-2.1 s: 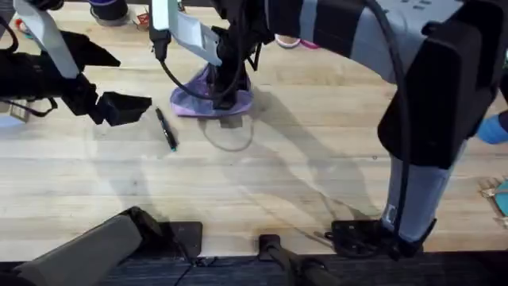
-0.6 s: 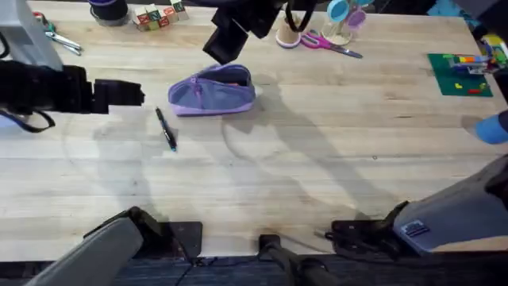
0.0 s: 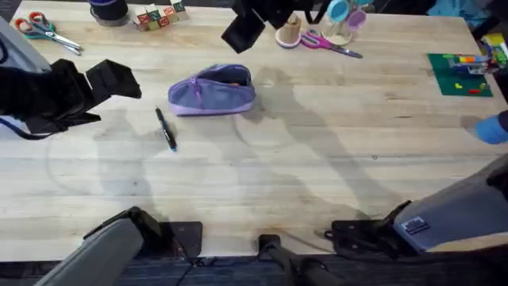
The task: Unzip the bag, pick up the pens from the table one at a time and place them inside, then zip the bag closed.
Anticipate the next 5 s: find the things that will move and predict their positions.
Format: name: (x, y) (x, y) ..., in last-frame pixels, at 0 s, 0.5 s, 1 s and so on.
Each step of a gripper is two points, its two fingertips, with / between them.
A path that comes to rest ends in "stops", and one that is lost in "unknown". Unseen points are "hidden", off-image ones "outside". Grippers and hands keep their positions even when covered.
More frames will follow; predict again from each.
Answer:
black pen with teal tip: (166, 130) (166, 130) (166, 130) (166, 130) (165, 130) (160, 126) (151, 105) (147, 52) (218, 25) (251, 41) (242, 69)
robot's left gripper: (99, 115)/(134, 93) (111, 109)/(151, 94) (138, 121)/(175, 112) (145, 130)/(179, 121) (147, 129)/(172, 122) (162, 122)/(162, 122) (152, 99)/(152, 99) (147, 40)/(147, 40) (232, 9)/(232, 9) (260, 42)/(260, 42) (248, 73)/(248, 73)
robot's right gripper: (235, 35)/outside (250, 23)/outside (251, 22)/outside (251, 22)/outside (250, 21)/outside (250, 21)/outside (252, 14)/outside (276, 1)/outside outside outside outside

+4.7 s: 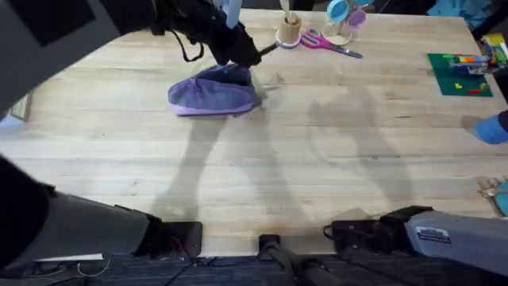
black pen with teal tip: (255, 56) (234, 79) (225, 83) hidden hidden hidden hidden hidden hidden hidden hidden
robot's left gripper: (260, 53)/(260, 53) (237, 77)/(237, 77) (225, 79)/(225, 80) (204, 49)/(226, 82) (198, 42)/(222, 78) (151, 32)/(183, 66) (141, 69)/(166, 101) (146, 67)/(168, 106) (156, 82)/(168, 118) (155, 86)/(166, 120) (155, 86)/(166, 120)
robot's right gripper: outside outside outside outside outside outside outside outside (214, 26)/(270, 32) (181, 61)/(235, 66) (168, 90)/(219, 93)

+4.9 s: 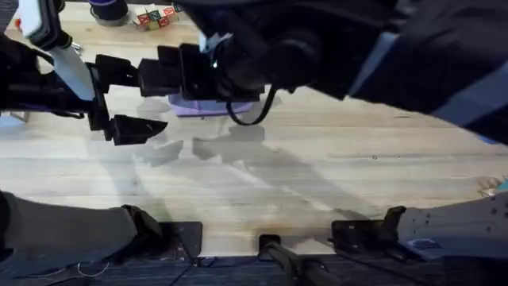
robot's left gripper: (155, 86)/(166, 120) (154, 85)/(166, 119) (154, 85)/(166, 119) (154, 85)/(166, 119) (154, 85)/(166, 119) (154, 85)/(166, 119) (154, 85)/(166, 119) (154, 85)/(166, 119) (154, 85)/(166, 119) (153, 80)/(166, 115) (161, 76)/(174, 108)
robot's right gripper: (167, 88)/(219, 90) (168, 91)/(217, 96) (169, 80)/(216, 86) (166, 84)/(210, 89) (167, 88)/(206, 92) (177, 87)/(206, 91) (183, 79)/(203, 82) (194, 78)/(196, 79) (197, 79)/(197, 79) (192, 66)/(192, 66) (193, 66)/(193, 66)

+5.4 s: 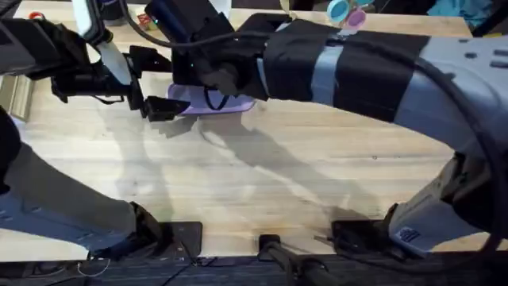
robot's left gripper: (178, 70)/(189, 100) (183, 80)/(186, 87) (185, 84)/(185, 84) stops
robot's right gripper: (193, 66)/(193, 66) (194, 66)/(194, 66) (212, 63)/(212, 63) (247, 52)/(247, 52) (241, 40)/(241, 40) (182, 82)/(227, 74) (175, 84)/(222, 77) (181, 71)/(227, 82) (177, 80)/(220, 89) (176, 82)/(213, 90) (185, 82)/(207, 87)

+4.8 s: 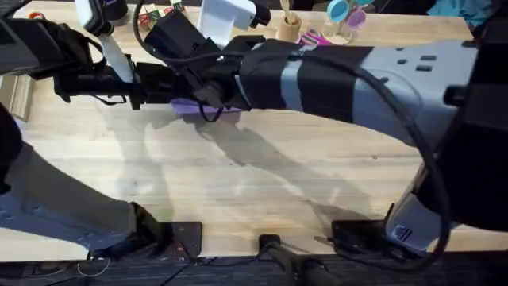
robot's left gripper: (185, 85)/(185, 85) (185, 85)/(185, 85) (185, 84)/(185, 85) (185, 84)/(185, 84) (186, 84)/(186, 84) (186, 84)/(186, 84) (190, 83)/(190, 83) (190, 83)/(190, 83) (187, 84)/(187, 84) (181, 73)/(191, 96) (167, 63)/(183, 93)
robot's right gripper: (180, 82)/(208, 88) (196, 84)/(205, 86) (201, 84)/(201, 84) (202, 75)/(202, 75) (216, 70)/(216, 70) (249, 64)/(249, 64) (272, 63)/(272, 63) (275, 73)/(276, 73) (288, 41)/(322, 54) (272, 25)/(316, 28) (280, 47)/(323, 40)

